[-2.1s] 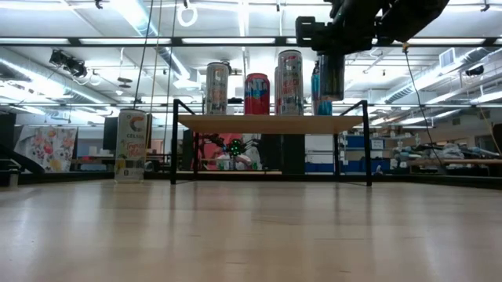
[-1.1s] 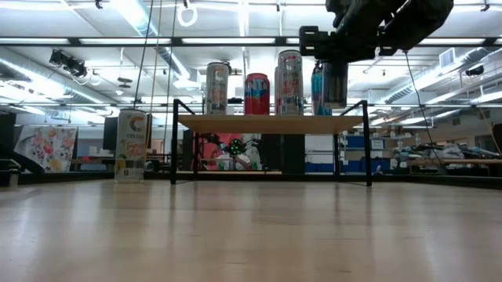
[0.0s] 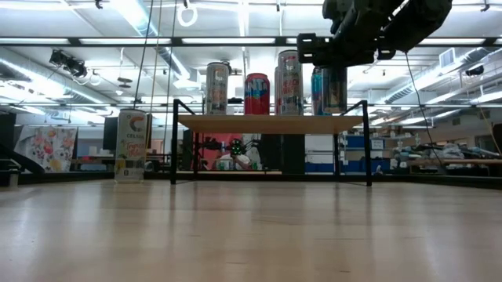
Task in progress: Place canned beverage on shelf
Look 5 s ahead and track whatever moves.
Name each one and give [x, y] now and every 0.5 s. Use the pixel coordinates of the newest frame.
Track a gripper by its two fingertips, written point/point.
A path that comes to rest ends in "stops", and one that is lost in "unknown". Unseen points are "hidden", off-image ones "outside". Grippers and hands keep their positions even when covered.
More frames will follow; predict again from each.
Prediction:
blue beverage can: [334, 83] [334, 83] [335, 83] [334, 79] [332, 68] [334, 68] [332, 67] [331, 69] [333, 75] [334, 82] [333, 83]
robot's left gripper: [102, 1]/outside [102, 1]/outside [102, 1]/outside [102, 1]/outside [102, 1]/outside [102, 1]/outside [102, 1]/outside [102, 0]/outside [102, 0]/outside outside [136, 2]/outside
robot's right gripper: [321, 60]/[343, 60] [320, 60]/[344, 60] [320, 60]/[344, 59] [321, 57]/[345, 57] [317, 46]/[341, 46] [321, 48]/[345, 47] [318, 44]/[342, 44] [316, 45]/[340, 45] [319, 58]/[343, 58] stops

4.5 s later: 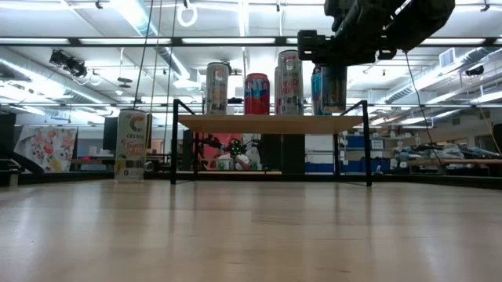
robot's left gripper: outside [136, 2]/outside [135, 2]/outside [135, 2]/outside [135, 3]/outside [134, 3]/outside [133, 4]/outside stops
robot's right gripper: [320, 59]/[344, 59] [319, 60]/[346, 60] [317, 60]/[342, 60] [320, 60]/[346, 57] [318, 52]/[343, 51] [313, 27]/[339, 24] outside [341, 3]/[342, 3] [351, 24]/[351, 24] [364, 57]/[364, 57] [360, 59]/[360, 59]

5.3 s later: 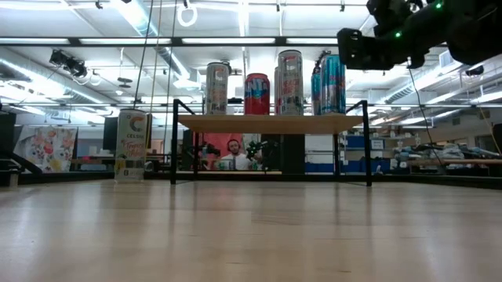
robot's left gripper: [130, 3]/outside [130, 3]/outside [130, 3]/outside [130, 3]/outside [138, 1]/outside outside [136, 25]/[114, 1] [138, 44]/[119, 29] [151, 54]/[151, 42] [151, 59]/[158, 49] [154, 72]/[160, 68]
robot's right gripper: [349, 61]/[349, 61] [340, 65]/[340, 65] [337, 76]/[337, 76] [341, 63]/[342, 63] [347, 23]/[349, 24] [351, 14]/[354, 16] stops

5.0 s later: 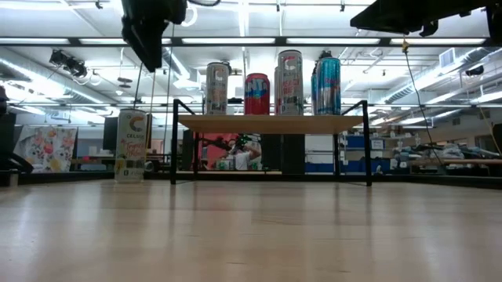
robot's left gripper: [154, 72]/[160, 68] [140, 85]/[150, 84] [135, 96]/[147, 94] [135, 102]/[147, 99] [130, 117]/[140, 117] [129, 118]/[140, 116] [127, 118]/[139, 116] [132, 109]/[143, 107] [132, 110]/[143, 108] [130, 110]/[141, 108] [133, 120]/[143, 118]

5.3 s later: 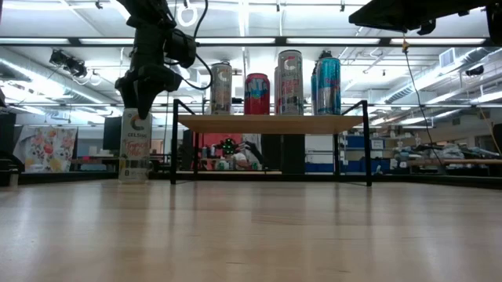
white Celsius can: [136, 146] [133, 145] [121, 138] [132, 114] [161, 82] [187, 64] [198, 70] [203, 77] [206, 79] [207, 80] [201, 81]
robot's left gripper: [133, 121]/[143, 119] [131, 120]/[140, 118] [123, 111]/[129, 109] [128, 90]/[133, 86] [152, 61]/[158, 52] [173, 42]/[179, 30] [191, 49]/[196, 40] [192, 59]/[197, 51] [198, 59]/[203, 52] [196, 60]/[201, 53] [193, 61]/[197, 54]

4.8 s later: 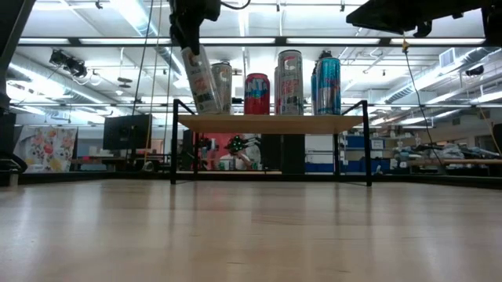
robot's left gripper: [192, 61]/[196, 55] [195, 60]/[199, 54] [199, 60]/[204, 55] [200, 59]/[206, 53] [200, 54]/[205, 50] [192, 37]/[198, 31] [191, 31]/[195, 28] [172, 22]/[172, 22] [170, 48]/[170, 48] [177, 64]/[177, 64] [188, 71]/[188, 71]

